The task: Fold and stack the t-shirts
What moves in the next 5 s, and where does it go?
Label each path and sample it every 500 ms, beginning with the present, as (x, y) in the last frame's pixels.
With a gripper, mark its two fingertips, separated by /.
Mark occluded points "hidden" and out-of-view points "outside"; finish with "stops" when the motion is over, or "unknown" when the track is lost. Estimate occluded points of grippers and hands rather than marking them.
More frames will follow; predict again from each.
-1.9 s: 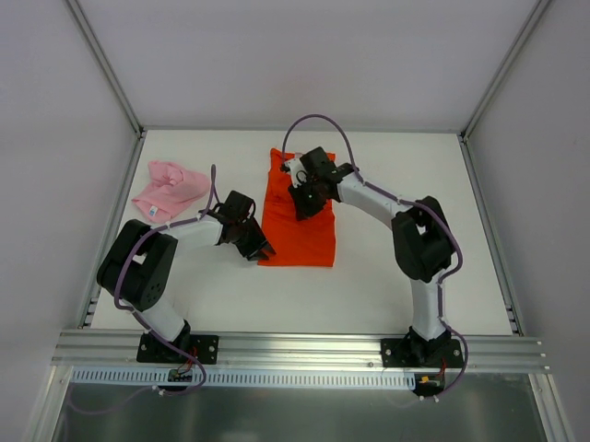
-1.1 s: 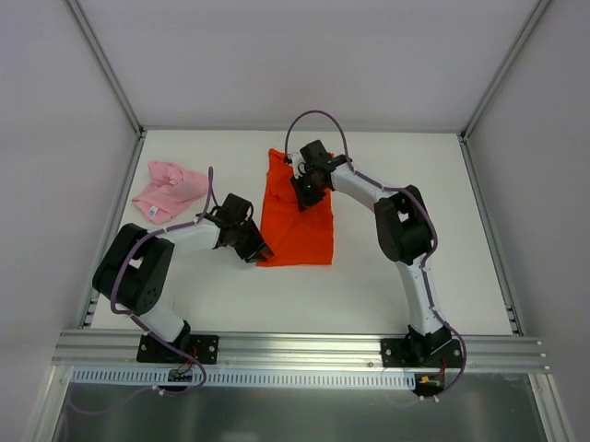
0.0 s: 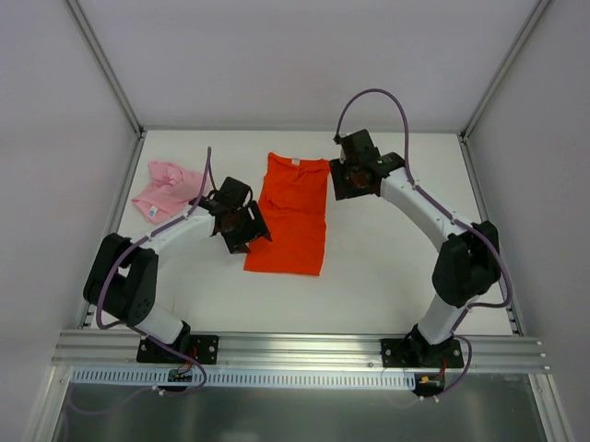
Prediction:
orange t-shirt: (290, 217) (290, 217) (290, 217) (290, 218) (292, 219) (292, 220) (291, 224) (286, 241) (290, 250) (290, 236) (290, 229)
robot's left gripper: (250, 249)/(270, 238) (232, 255)/(252, 244) (233, 276)/(252, 264) (235, 276)/(253, 263) (238, 276)/(250, 265) (247, 268)/(256, 259) (249, 270)/(250, 269) (248, 293)/(249, 292) (245, 300)/(246, 299) (246, 266)/(248, 265) (249, 230)/(250, 230)
robot's right gripper: (337, 196)/(350, 193) (324, 256)/(339, 260) (310, 263)/(322, 273) (311, 268)/(317, 275) (320, 276)/(320, 276) (320, 276)/(320, 276) (324, 275)/(324, 275) (333, 286)/(333, 286) (337, 306)/(337, 306) (340, 272)/(340, 272) (339, 239)/(339, 239)

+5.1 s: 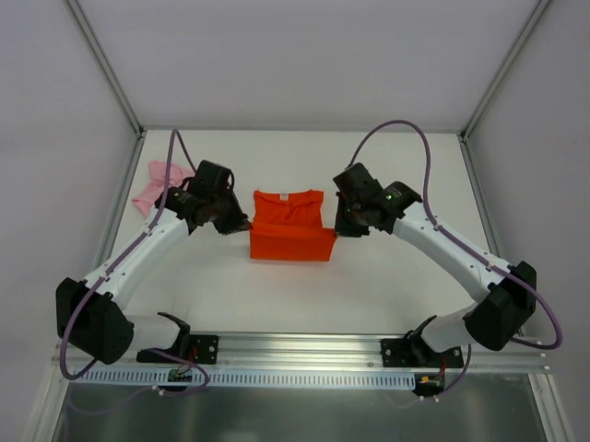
robot's left gripper: (248, 226)/(249, 225) (243, 210)/(244, 209) (245, 199)/(246, 199) (249, 194)/(250, 193) (246, 194)/(258, 188) (243, 181)/(255, 172) (265, 193)/(273, 185) (270, 197)/(276, 189) (269, 190)/(275, 183) (243, 178)/(251, 170) (209, 180)/(219, 171)
robot's right gripper: (339, 233)/(339, 233) (331, 213)/(331, 213) (329, 200)/(329, 200) (326, 196)/(326, 196) (319, 187)/(332, 187) (323, 167)/(333, 168) (312, 191)/(312, 191) (304, 195)/(304, 195) (315, 192)/(315, 192) (331, 178)/(331, 178) (332, 192)/(332, 192)

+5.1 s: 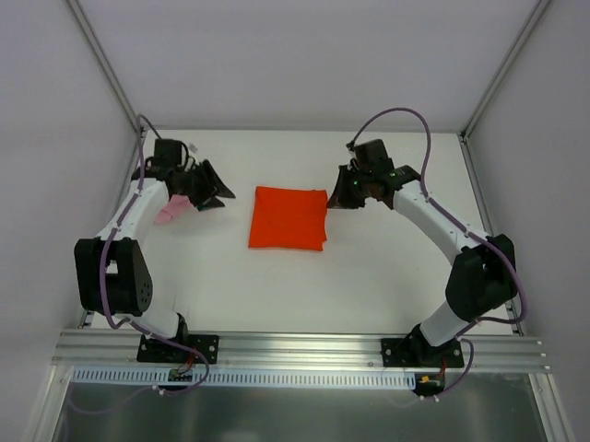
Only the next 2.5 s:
robot's left gripper: (225, 204)/(234, 196) (275, 231)/(283, 225) (278, 229)/(285, 222) (274, 226)/(282, 219) (232, 227)/(250, 221) (219, 221)/(239, 216)
robot's right gripper: (328, 205)/(328, 205) (306, 228)/(306, 228) (299, 236)/(299, 236) (313, 226)/(313, 226) (357, 239)/(358, 239) (363, 249)/(374, 251)

